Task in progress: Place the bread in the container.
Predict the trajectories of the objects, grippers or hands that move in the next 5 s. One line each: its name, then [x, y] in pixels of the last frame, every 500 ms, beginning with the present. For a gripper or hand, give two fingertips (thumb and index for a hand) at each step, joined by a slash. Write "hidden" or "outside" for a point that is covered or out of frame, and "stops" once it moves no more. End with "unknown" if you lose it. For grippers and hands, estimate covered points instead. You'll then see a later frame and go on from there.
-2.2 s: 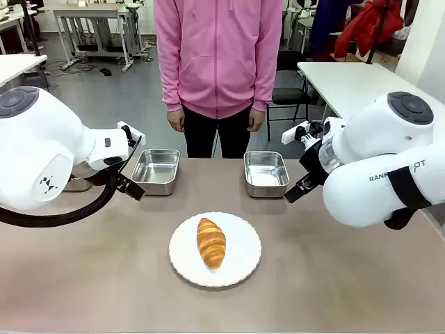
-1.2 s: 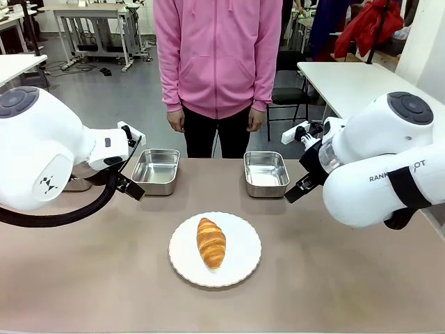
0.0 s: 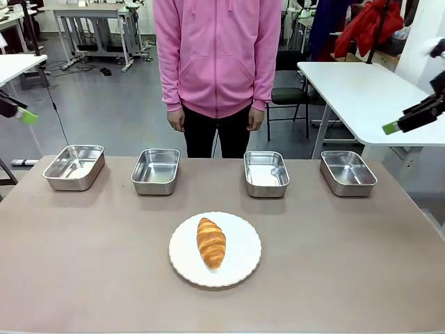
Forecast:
left gripper: [34, 121]/[36, 118] [18, 119]/[20, 116] [15, 117]/[17, 114] outside outside outside outside outside outside outside outside
right gripper: [385, 132]/[383, 128] [393, 134]/[391, 129] [393, 130]/[391, 125] [395, 124]/[393, 120] [397, 118]/[395, 114] [399, 113]/[397, 109] stops

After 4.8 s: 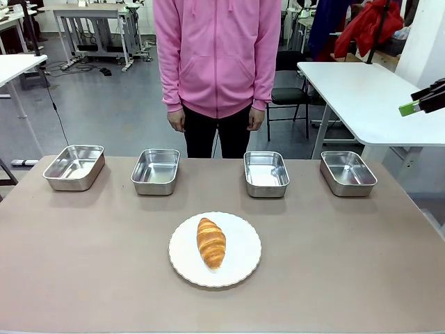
hand on the left: [183, 128]/[183, 131] [183, 128]/[183, 131] [183, 128]/[183, 131] [183, 128]/[183, 131] [183, 128]/[183, 131] [183, 128]/[183, 131] [183, 128]/[183, 131] [183, 128]/[183, 131] [183, 128]/[183, 131] [175, 136]/[171, 145] [170, 141]/[164, 148]
hand on the right: [250, 127]/[248, 129] [250, 127]/[248, 129] [250, 127]/[248, 129] [250, 127]/[248, 129] [250, 127]/[248, 129] [250, 127]/[248, 129] [250, 127]/[248, 129] [250, 127]/[248, 129] [250, 127]/[248, 129] [251, 127]/[249, 129] [261, 125]/[259, 129]

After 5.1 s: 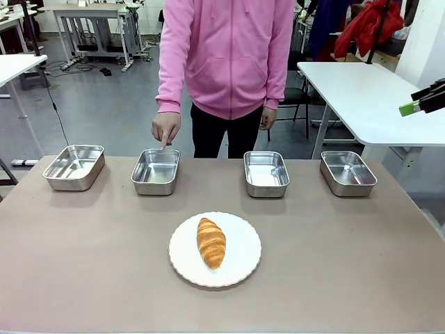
left gripper: outside outside outside [122, 113]/[126, 109] [138, 144]/[156, 142] [138, 141]/[159, 136] [177, 163]/[218, 159] [181, 181]/[222, 177] [185, 200]/[226, 196] [189, 216]/[229, 213] [193, 232]/[232, 229]
hand on the right: [263, 125]/[261, 129] [267, 125]/[264, 128] [270, 125]/[268, 128] [274, 125]/[272, 128] [250, 124]/[248, 127] stops

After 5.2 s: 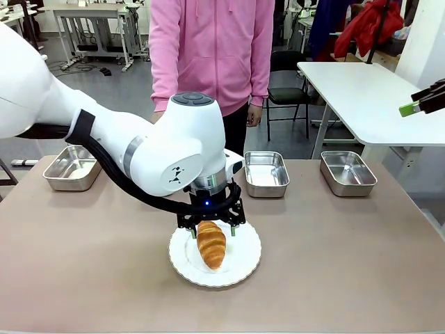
golden croissant: [211, 243] [211, 243] [211, 243] [212, 243] [212, 241] [210, 228] [184, 190] [164, 167] [157, 163] [154, 159] [157, 165]
left gripper: [195, 238]/[234, 236] [195, 242]/[233, 240] [195, 246]/[233, 244] [197, 247]/[231, 246] [201, 245]/[225, 243] [201, 231]/[220, 229] [175, 193]/[195, 191] [156, 170]/[175, 169] [150, 165]/[167, 164] [147, 162]/[164, 161] [146, 161]/[169, 158]

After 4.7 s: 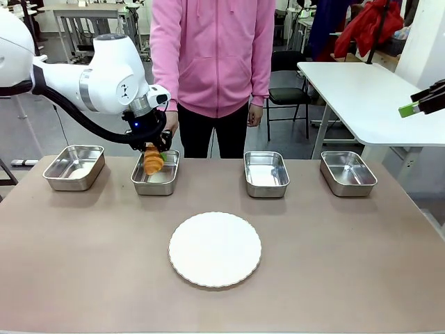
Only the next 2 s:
golden croissant: [153, 159] [159, 169] [157, 173] stops
left gripper: [146, 161]/[164, 160] [145, 160]/[172, 157] [145, 160]/[172, 158] [133, 157]/[164, 156] [118, 153]/[152, 154]
hand on the left: [171, 138]/[165, 149] [171, 138]/[165, 149] [171, 138]/[165, 149] [175, 133]/[172, 141] [180, 127]/[179, 131]

